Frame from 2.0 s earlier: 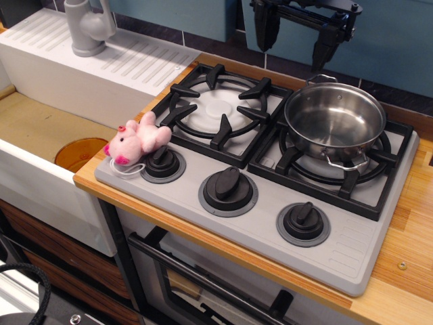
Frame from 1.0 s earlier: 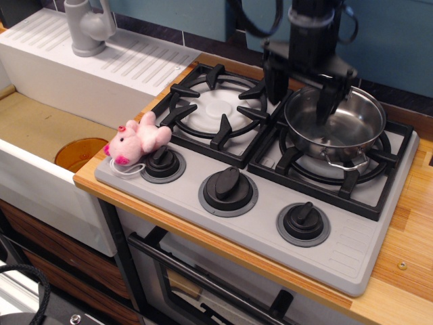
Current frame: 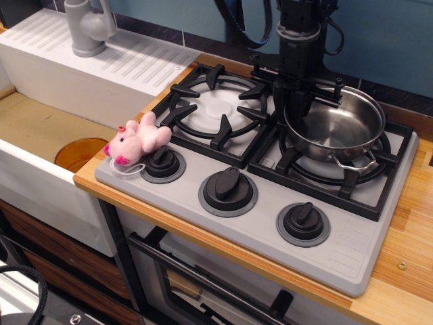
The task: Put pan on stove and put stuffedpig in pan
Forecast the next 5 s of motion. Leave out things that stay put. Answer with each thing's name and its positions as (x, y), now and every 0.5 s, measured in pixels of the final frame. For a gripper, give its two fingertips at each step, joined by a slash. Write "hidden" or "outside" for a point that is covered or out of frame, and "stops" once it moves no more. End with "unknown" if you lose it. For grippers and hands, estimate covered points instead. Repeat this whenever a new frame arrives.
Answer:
steel pan: (334, 125) (324, 97) (314, 70) (299, 46) (261, 37) (246, 49) (231, 76) (224, 82) stops
black robot gripper: (281, 120)/(296, 126) (272, 90)/(286, 95) (264, 60)/(277, 65) (250, 35)/(262, 39) (216, 27)/(228, 31) (204, 41)/(215, 45) (191, 68)/(202, 72) (183, 71)/(197, 78) (178, 62)/(204, 76) (184, 46)/(216, 63) (188, 37)/(219, 54)

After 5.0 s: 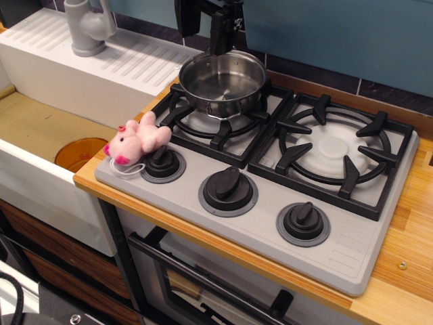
pink stuffed pig: (137, 141) (137, 141) (137, 141) (137, 141) (137, 141) (137, 141) (137, 142) (132, 134) (131, 118) (142, 52) (170, 33)
black robot gripper: (188, 37)/(219, 54) (191, 43)/(222, 59) (131, 42)/(163, 60) (96, 69)/(129, 91) (99, 96)/(131, 120) (94, 118)/(126, 142) (101, 138)/(132, 160) (104, 144)/(126, 161) (103, 127)/(122, 141) (108, 58)/(130, 73) (136, 39)/(158, 54)

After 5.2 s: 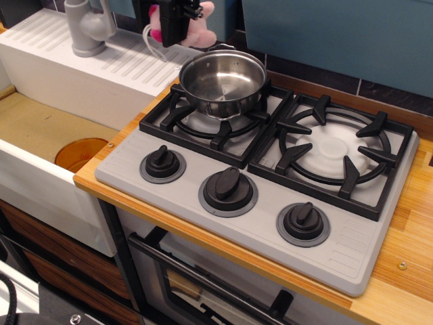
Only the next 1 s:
pink stuffed pig: (181, 25) (204, 48) (226, 71)
black robot gripper: (147, 31)/(170, 46) (148, 31)/(176, 49) (149, 31)/(183, 51)

